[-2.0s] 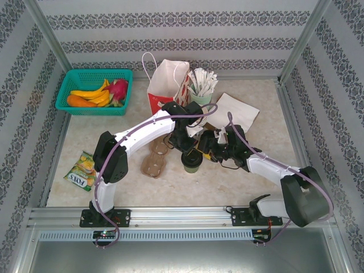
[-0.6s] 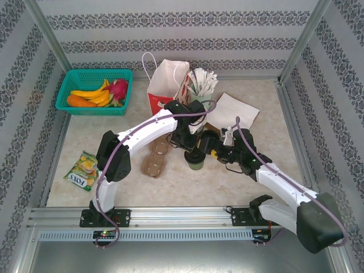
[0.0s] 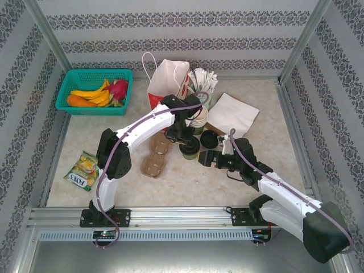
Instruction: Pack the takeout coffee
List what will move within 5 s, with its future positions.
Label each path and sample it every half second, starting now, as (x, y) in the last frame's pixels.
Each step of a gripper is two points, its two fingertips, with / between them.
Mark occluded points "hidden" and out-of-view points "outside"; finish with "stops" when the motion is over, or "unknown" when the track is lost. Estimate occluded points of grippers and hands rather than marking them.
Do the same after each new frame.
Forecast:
robot's right gripper: (197, 156)/(208, 157) (191, 153)/(203, 152) (187, 150)/(197, 148) (187, 150)/(197, 147) (186, 151)/(196, 148) (186, 150)/(196, 148) (190, 146)/(201, 149) (191, 142)/(202, 148) stops

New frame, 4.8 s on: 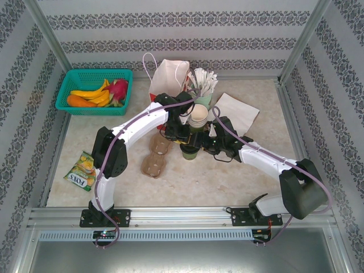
green coffee cup with black lid: (189, 148) (189, 148) (189, 148) (189, 148) (189, 148) (190, 148) (198, 147) (211, 147) (225, 146) (225, 135) (222, 121)
stack of white napkins: (233, 115) (233, 115) (233, 115) (233, 115) (233, 115) (233, 115) (233, 115) (233, 115) (233, 115) (235, 110) (237, 104)
robot's left gripper: (182, 143)/(185, 143) (182, 143)/(185, 143) (179, 136)/(185, 137) (151, 136)/(172, 138) (151, 142)/(171, 142) (153, 143)/(173, 143) (154, 144)/(174, 143) (152, 137)/(172, 135) (142, 133)/(162, 129) (135, 136)/(156, 130) (137, 143)/(156, 137)
robot's right gripper: (190, 142)/(200, 147) (190, 142)/(200, 146) (190, 142)/(201, 147) (188, 143)/(203, 147) (182, 144)/(200, 145) (182, 146)/(200, 145) (183, 145)/(198, 145) (201, 152)/(216, 153) (221, 142)/(235, 148) (221, 125)/(234, 131) (215, 110)/(228, 116)

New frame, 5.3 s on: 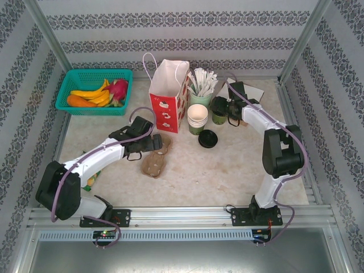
brown pulp cup carrier: (157, 156) (157, 156) (166, 156) (185, 156) (188, 158) (188, 158) (188, 159) (191, 159) (206, 158) (209, 158) (210, 158)
robot's left gripper: (138, 146)/(157, 143) (143, 148)/(162, 148) (160, 152)/(177, 155) (189, 146)/(204, 152) (184, 150)/(200, 157) (159, 141)/(178, 141) (162, 158)/(179, 158) (166, 160)/(182, 161) (183, 159)/(198, 160) (183, 160)/(198, 162) (164, 145)/(183, 146)
robot's right gripper: (215, 106)/(228, 112) (214, 106)/(231, 113) (225, 114)/(243, 121) (229, 126)/(248, 133) (227, 128)/(245, 135) (210, 137)/(228, 142) (201, 140)/(220, 145) (202, 139)/(221, 144) (207, 139)/(226, 145) (210, 144)/(229, 150) (202, 150)/(220, 152)

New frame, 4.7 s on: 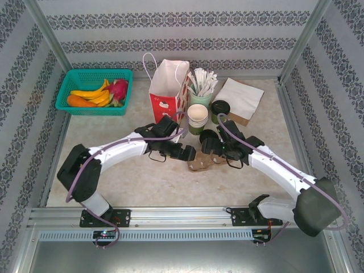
brown pulp cup carrier: (210, 158) (209, 158) (209, 159) (209, 159) (209, 157) (210, 154) (212, 153) (213, 153) (215, 153) (221, 150) (229, 147)
red and white paper bag: (169, 96) (169, 96) (169, 96) (169, 96) (169, 96) (169, 96) (169, 96) (168, 96) (168, 96) (163, 102) (156, 117)
robot's left gripper: (177, 155)/(194, 158) (151, 144)/(171, 142) (142, 145)/(162, 140) (142, 145)/(162, 140) (142, 143)/(162, 137) (129, 133)/(147, 125) (141, 109)/(157, 97) (152, 107)/(167, 91) (160, 102)/(162, 100) (148, 105)/(149, 105) (133, 117)/(133, 117)
robot's right gripper: (206, 148)/(225, 152) (199, 153)/(216, 154) (204, 159)/(212, 159) (207, 161)/(211, 160) (209, 158)/(209, 158) (210, 155)/(211, 155) (210, 153)/(211, 153) (208, 150)/(209, 150) (212, 152)/(213, 152) (221, 151)/(222, 151) (230, 148)/(231, 148)

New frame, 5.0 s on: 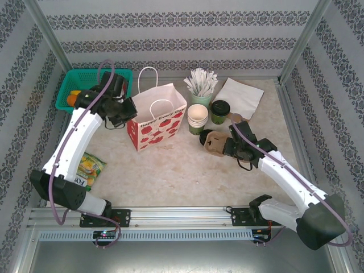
brown pulp cup carrier: (229, 147) (235, 143) (237, 136) (238, 134) (240, 127) (228, 113) (212, 107) (195, 110) (192, 120) (189, 127) (189, 132)
red and white paper bag: (156, 117) (162, 135) (180, 143) (186, 143) (185, 143) (185, 143) (185, 143) (185, 143) (185, 143) (187, 143) (190, 143)
robot's left gripper: (133, 116)/(134, 116) (137, 129)/(137, 129) (152, 138)/(157, 136) (150, 136)/(169, 134) (136, 111)/(156, 113) (166, 90)/(179, 102) (180, 87)/(184, 92) (181, 93)/(182, 93) stops
robot's right gripper: (230, 148)/(230, 148) (236, 144)/(237, 144) (236, 138)/(237, 138) (237, 135)/(237, 135) (241, 129)/(241, 129) (238, 107)/(238, 108) (204, 105)/(204, 105) (190, 112)/(190, 112) (189, 123)/(189, 123) (189, 131)/(190, 131) (190, 134)/(190, 134)

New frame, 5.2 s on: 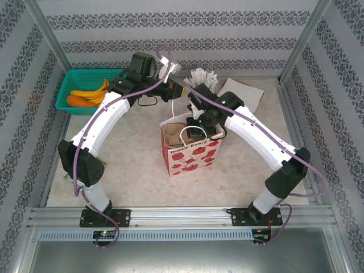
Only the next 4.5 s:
brown pulp cup carrier: (188, 134) (187, 138) (187, 141) (187, 143) (187, 145) (187, 145) (187, 145) hidden hidden (183, 150)
red and white paper bag: (191, 143) (190, 141) (189, 142) (188, 143) (188, 144) (187, 144) (186, 145) (184, 148) stops
robot's left gripper: (185, 91)/(185, 91) (186, 86)/(187, 87) (185, 86)/(185, 86) (185, 90)/(186, 91) (166, 96)/(175, 106) (158, 122)/(164, 137) (178, 129)/(179, 136) (187, 148)/(186, 149) (187, 154)/(187, 154) (186, 141)/(185, 149)
robot's right gripper: (191, 137)/(191, 137) (191, 142)/(191, 142) (190, 146)/(190, 146) (189, 147)/(189, 147) (188, 147)/(189, 147) (187, 145)/(187, 145) (187, 145)/(187, 145) (184, 147)/(185, 147) (184, 149)/(184, 149) (185, 153)/(185, 153)

